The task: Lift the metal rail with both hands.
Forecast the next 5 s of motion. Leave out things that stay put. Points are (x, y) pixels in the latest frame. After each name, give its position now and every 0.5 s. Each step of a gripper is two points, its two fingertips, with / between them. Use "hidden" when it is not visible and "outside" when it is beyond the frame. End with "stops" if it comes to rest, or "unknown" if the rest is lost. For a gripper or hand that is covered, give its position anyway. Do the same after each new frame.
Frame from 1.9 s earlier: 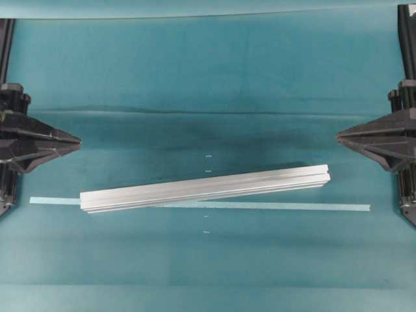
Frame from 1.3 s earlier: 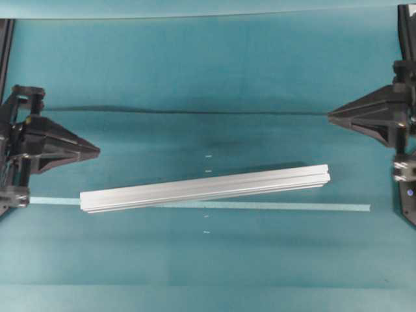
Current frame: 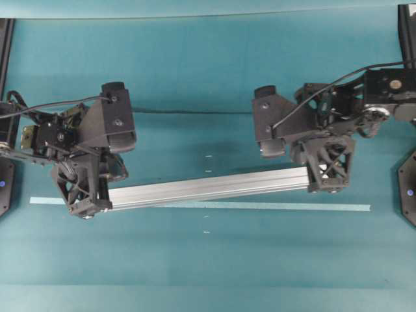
silver metal rail: (205, 189) (205, 189) (205, 189) (205, 189) (205, 189) (205, 189) (205, 188) (206, 166) (211, 142) (212, 132) (214, 131)
robot's left gripper: (133, 171)/(133, 177) (125, 159)/(133, 203) (140, 169)/(147, 210) (142, 175)/(149, 215) (143, 177)/(150, 214) (151, 194)/(153, 209) (151, 193)/(153, 208) (145, 166)/(148, 183) (142, 134)/(144, 154) (140, 116)/(142, 138) (138, 115)/(140, 136)
robot's right gripper: (292, 163)/(290, 154) (286, 192)/(275, 148) (286, 197)/(275, 155) (283, 201)/(273, 161) (282, 202)/(273, 163) (281, 194)/(278, 179) (282, 192)/(278, 177) (299, 171)/(295, 154) (315, 158)/(314, 139) (324, 152)/(324, 131) (327, 150)/(327, 129)

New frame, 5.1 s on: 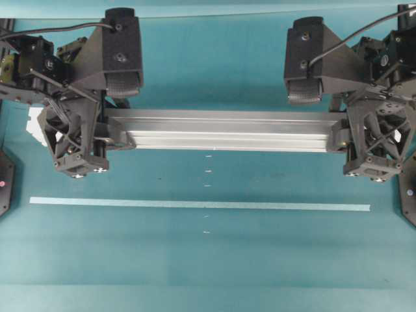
silver metal rail: (214, 131) (216, 146) (215, 164) (214, 180) (211, 186) (208, 189) stops
robot's left gripper: (138, 116)/(140, 137) (143, 132)/(145, 151) (156, 154)/(157, 171) (152, 170)/(153, 186) (150, 176)/(151, 192) (147, 180)/(148, 196) (150, 182)/(151, 197) (150, 182)/(151, 197) (152, 178)/(154, 202) (149, 170)/(152, 208) (146, 168)/(149, 206)
robot's right gripper: (327, 151)/(328, 130) (316, 166)/(316, 146) (301, 185)/(301, 168) (290, 196)/(290, 180) (286, 203)/(285, 187) (283, 206)/(283, 190) (281, 207)/(281, 191) (280, 205)/(279, 190) (279, 206)/(277, 186) (274, 216)/(272, 175) (269, 203)/(269, 161)

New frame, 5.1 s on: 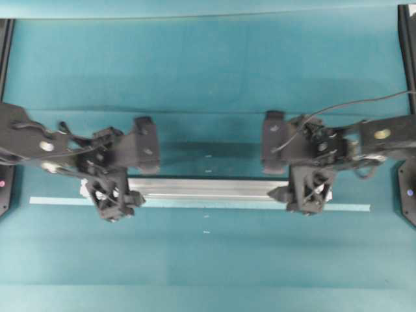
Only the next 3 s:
robot's left gripper: (145, 166)/(148, 205) (136, 151)/(138, 194) (133, 135)/(135, 181) (121, 120)/(120, 169) (110, 113)/(108, 164) stops
robot's right gripper: (268, 199)/(268, 156) (274, 184)/(275, 137) (285, 159)/(288, 108) (310, 153)/(312, 98) stops

